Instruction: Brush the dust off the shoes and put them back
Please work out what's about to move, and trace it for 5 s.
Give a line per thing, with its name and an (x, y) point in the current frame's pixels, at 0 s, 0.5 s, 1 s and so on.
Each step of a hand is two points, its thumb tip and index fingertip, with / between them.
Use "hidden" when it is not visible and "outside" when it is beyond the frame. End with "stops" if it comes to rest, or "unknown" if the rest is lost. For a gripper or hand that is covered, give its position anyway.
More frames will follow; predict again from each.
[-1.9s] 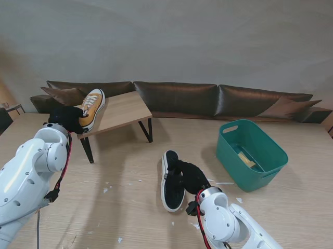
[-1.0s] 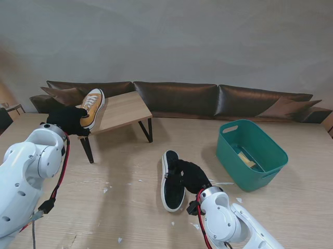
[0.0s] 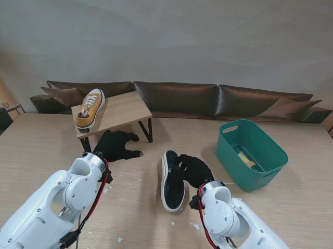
yellow canvas sneaker: (173, 181) (173, 181) (173, 181) (173, 181) (173, 180) (173, 180) (172, 180) (173, 179) (172, 181) (170, 184) (168, 189)
left hand: (143, 154)/(138, 140) (142, 170)/(135, 158) (140, 176)/(134, 165) (141, 179)/(134, 169) (141, 181)/(135, 171) (141, 181)/(135, 173) (141, 180)/(134, 172) (137, 176)/(131, 168) (140, 165)/(139, 151) (150, 162)/(151, 144) (156, 164)/(159, 146)
right hand: (169, 171)/(176, 161) (167, 171)/(176, 161) (160, 168)/(169, 154) (155, 169)/(168, 154) (157, 167)/(172, 153) (160, 168)/(174, 154) (164, 167)/(175, 153) (169, 168)/(181, 154) (166, 170)/(180, 157) (163, 172)/(177, 159) (160, 177)/(174, 163)

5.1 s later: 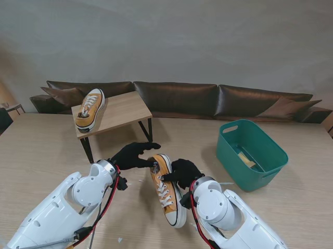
yellow canvas sneaker: (168, 190) (166, 192) (164, 194) (163, 196) (152, 194) (151, 196) (151, 197) (149, 198) (150, 198) (154, 192) (155, 187)
left hand: (157, 164)/(160, 147) (158, 163)/(163, 155) (157, 165)/(163, 157) (152, 169)/(153, 160) (140, 171)/(140, 160) (139, 174)/(139, 160) (139, 176)/(138, 162) (138, 177)/(138, 163) (137, 178)/(136, 164) (133, 182)/(124, 174) (131, 193)/(125, 183)
right hand: (160, 178)/(173, 164) (160, 180)/(173, 166) (159, 179)/(173, 169) (164, 170)/(173, 178) (168, 173)/(175, 179) (170, 199)/(176, 191) (158, 209)/(168, 195) (150, 221)/(163, 200) (153, 219)/(165, 199) (167, 196)/(176, 183) (168, 176)/(177, 162)

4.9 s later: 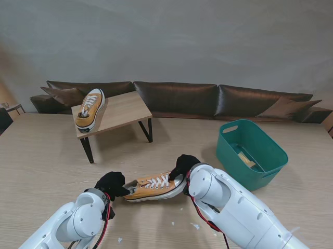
left hand: (130, 192)/(124, 183) (134, 194)/(129, 185) (140, 194)/(135, 186) (147, 193)/(142, 187) (151, 192)/(145, 189) (150, 190)/(144, 188) (151, 188)/(145, 186) (143, 182)/(137, 180) (136, 190)/(130, 188) (133, 196)/(127, 192) (133, 196)/(127, 192)
right hand: (169, 178)/(178, 163) (163, 167)/(170, 154) (159, 164)/(164, 152) (158, 161)/(164, 149) (159, 158)/(169, 144) (171, 171)/(183, 162) (171, 175)/(182, 166) (166, 188)/(172, 178) (157, 213)/(155, 195) (147, 225)/(146, 204) (145, 224)/(147, 200)

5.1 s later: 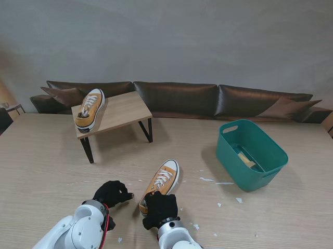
yellow canvas sneaker: (159, 188) (159, 188) (160, 187) (164, 187) (169, 186) (173, 180) (177, 172) (173, 159) (166, 144) (155, 133) (140, 127)
left hand: (133, 196)/(127, 192) (133, 196)/(127, 192) (134, 195)/(128, 192) (134, 195)/(127, 192) (133, 195)/(127, 191) (133, 194)/(127, 191) (132, 194)/(126, 191) (131, 193)/(125, 190) (130, 192)/(123, 189) (128, 189)/(121, 187) (125, 186)/(118, 184)
right hand: (145, 224)/(147, 200) (142, 223)/(144, 202) (147, 223)/(146, 201) (156, 223)/(153, 202) (163, 220)/(158, 199) (167, 210)/(161, 188) (168, 200)/(162, 178) (164, 187)/(157, 166) (158, 172)/(150, 151) (147, 162)/(139, 141) (131, 156)/(123, 135)

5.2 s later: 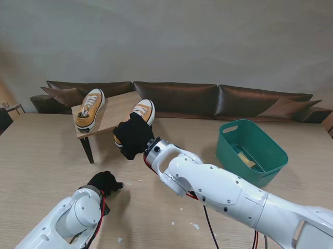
yellow canvas sneaker: (134, 125) (124, 121) (115, 119) (114, 117) (116, 114) (118, 112) (120, 110) stops
left hand: (124, 185)/(117, 183) (121, 184)/(114, 181) (118, 183)/(111, 180) (116, 182)/(109, 180) (116, 181)/(109, 179) (116, 181)/(108, 178) (116, 180)/(108, 178) (116, 179)/(109, 177) (117, 179)/(109, 177) (119, 179)/(111, 176) (121, 178)/(112, 176)
right hand: (124, 154)/(116, 133) (112, 149)/(105, 128) (104, 144)/(97, 124) (102, 139)/(96, 121) (105, 135)/(99, 117) (109, 133)/(102, 114) (113, 131)/(105, 111) (116, 130)/(108, 108) (115, 128)/(110, 105) (111, 124)/(113, 101) (110, 117)/(119, 99)

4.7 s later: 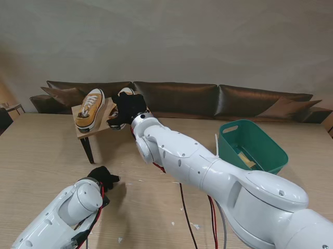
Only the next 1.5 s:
left hand: (120, 178)/(111, 176) (121, 178)/(113, 175) (125, 177)/(117, 174) (132, 176)/(127, 172)
right hand: (108, 122)/(113, 99) (111, 114)/(123, 99) (136, 122)/(145, 108) (160, 144)/(166, 130)

